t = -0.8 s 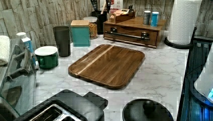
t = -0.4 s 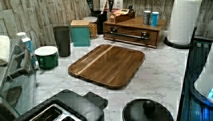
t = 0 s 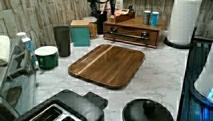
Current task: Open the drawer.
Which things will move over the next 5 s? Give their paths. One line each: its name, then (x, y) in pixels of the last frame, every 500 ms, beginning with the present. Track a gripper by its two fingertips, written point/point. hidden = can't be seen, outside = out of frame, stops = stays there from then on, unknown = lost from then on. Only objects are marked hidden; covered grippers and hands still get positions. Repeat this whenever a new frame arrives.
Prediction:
wooden drawer with black handle: (134, 31) (134, 31) (134, 31) (134, 31) (134, 31) (134, 31) (134, 31) (134, 31) (133, 31) (131, 34) (127, 37)
black robot gripper: (96, 16)/(113, 15) (104, 22)/(116, 18) (110, 26)/(119, 20) (113, 28)/(120, 22) (115, 29)/(122, 23) (117, 36)/(123, 29) (119, 43)/(124, 34) (120, 47)/(125, 38) (120, 48)/(125, 39) (117, 51)/(122, 42) (113, 56)/(118, 46)

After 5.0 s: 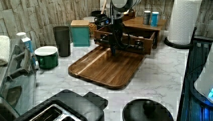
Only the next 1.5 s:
black robot gripper: (113, 56)/(118, 46) (110, 59)/(115, 49) stops

